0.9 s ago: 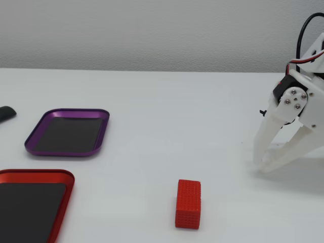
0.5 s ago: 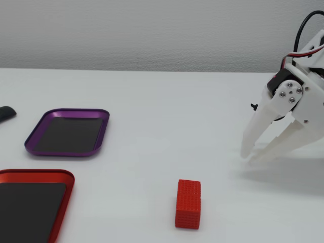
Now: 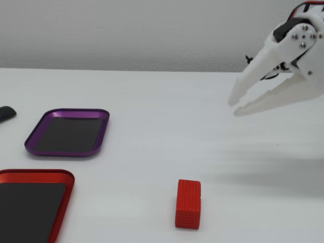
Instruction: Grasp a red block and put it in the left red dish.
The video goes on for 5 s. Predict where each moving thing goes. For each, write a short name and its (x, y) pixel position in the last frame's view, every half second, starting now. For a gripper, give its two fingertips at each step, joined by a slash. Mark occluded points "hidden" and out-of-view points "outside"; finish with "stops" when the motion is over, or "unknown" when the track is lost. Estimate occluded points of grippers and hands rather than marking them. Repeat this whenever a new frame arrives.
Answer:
red block: (188, 204) (188, 204) (188, 204) (188, 204) (188, 204) (173, 165) (157, 125) (141, 86) (71, 138) (1, 190) (1, 185)
white robot gripper: (231, 104)/(236, 113) (161, 124)/(233, 147) (163, 193)/(242, 198) (150, 204)/(223, 211) (159, 203)/(218, 206) (145, 156)/(196, 167) (131, 110)/(175, 127) (117, 63)/(153, 88) (59, 119)/(77, 144) (0, 175)/(1, 199) (0, 171)/(0, 197)

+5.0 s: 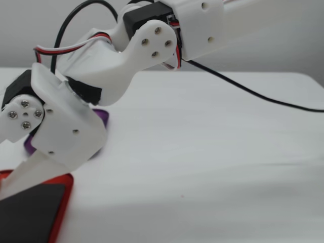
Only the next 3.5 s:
red block: (1, 185) (4, 219) (7, 210) stops
white robot gripper: (0, 171)/(0, 197) (0, 181)/(1, 204) (0, 97)/(41, 143) outside outside (199, 112)/(237, 152) (234, 142)/(252, 161) (255, 160)/(260, 167)

